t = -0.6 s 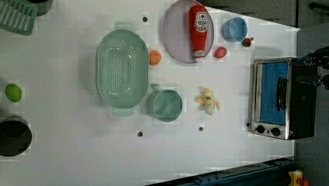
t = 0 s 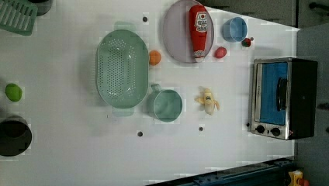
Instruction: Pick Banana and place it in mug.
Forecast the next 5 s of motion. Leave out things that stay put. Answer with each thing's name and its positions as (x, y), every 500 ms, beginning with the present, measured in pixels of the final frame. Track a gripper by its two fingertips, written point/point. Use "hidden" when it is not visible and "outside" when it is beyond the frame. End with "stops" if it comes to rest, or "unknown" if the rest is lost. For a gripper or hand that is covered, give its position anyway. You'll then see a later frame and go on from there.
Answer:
yellow plush peeled banana: (208, 101) (208, 101) (208, 101) (207, 101) (206, 101) (218, 101) (241, 100) (262, 103) (226, 110) (186, 115) (173, 110)
black robot gripper: (317, 106)/(326, 129) (254, 105)/(269, 117) (219, 105)/(236, 110) (209, 104)/(224, 106) (205, 101)/(213, 102) (215, 101)/(220, 101) (239, 100)/(244, 101) (260, 102)/(265, 103) (224, 110)/(229, 111) (185, 113)/(189, 115) (171, 108)/(175, 110)

